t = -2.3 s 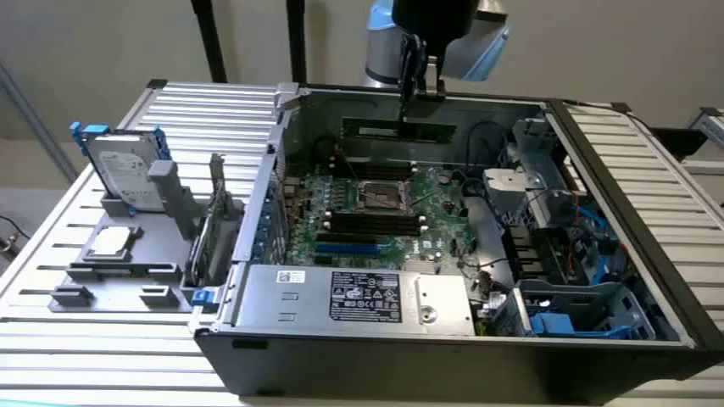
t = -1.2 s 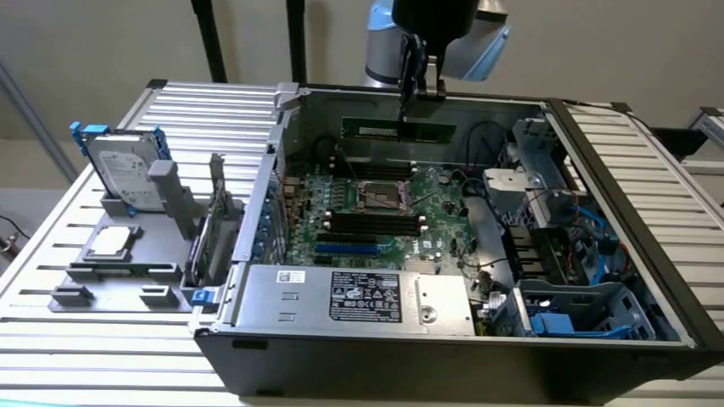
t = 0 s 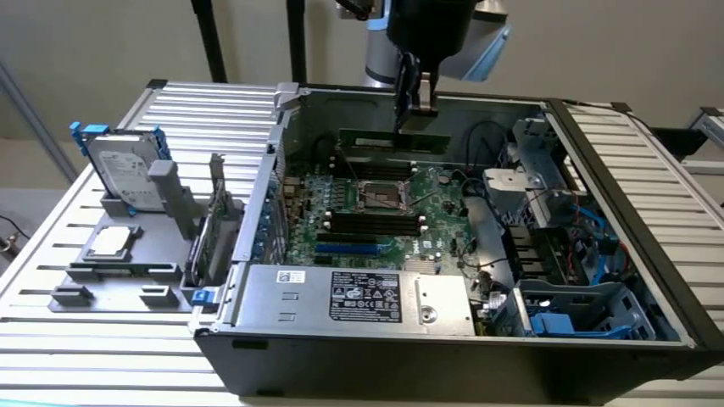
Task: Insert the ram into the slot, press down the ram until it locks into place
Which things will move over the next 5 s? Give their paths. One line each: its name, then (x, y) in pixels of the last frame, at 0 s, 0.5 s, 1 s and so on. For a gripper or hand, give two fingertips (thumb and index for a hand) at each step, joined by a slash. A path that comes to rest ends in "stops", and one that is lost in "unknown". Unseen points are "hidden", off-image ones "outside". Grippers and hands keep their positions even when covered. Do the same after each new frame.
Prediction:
green RAM stick: (394, 141) (391, 146) (388, 151) (386, 157) (384, 163) (383, 168) (383, 173) (382, 177) (381, 182) (381, 187) (380, 192)
black robot gripper: (403, 144)/(403, 138) (400, 149)/(400, 143) (397, 154)/(397, 148) (395, 159)/(395, 154) (393, 165)/(393, 159) (391, 170)/(391, 165) (391, 175)/(391, 169) (390, 180)/(390, 174) (389, 184)/(389, 179) (388, 189)/(388, 184) (388, 194)/(388, 188)

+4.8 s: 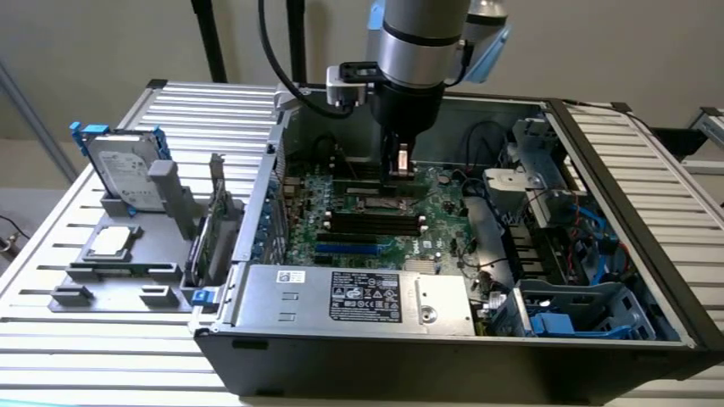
green RAM stick: (380, 190) (379, 195) (379, 200) (378, 203) (378, 203) (378, 203) (378, 205) (378, 207) stops
black robot gripper: (388, 192)/(388, 187) (387, 197)/(387, 191) (387, 202)/(387, 197) (387, 205)/(387, 199) (387, 206)/(387, 200) (387, 206)/(387, 200) (387, 207)/(387, 201) (387, 209)/(387, 203) stops

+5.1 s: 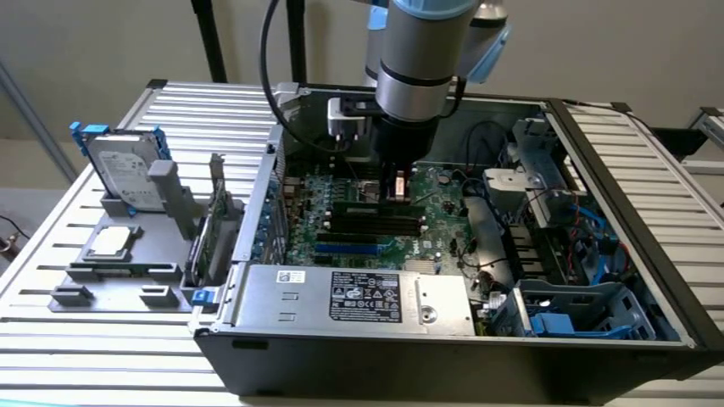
human hand: outside outside outside (46, 79)/(40, 93) (97, 39)/(99, 55) outside outside outside outside outside outside

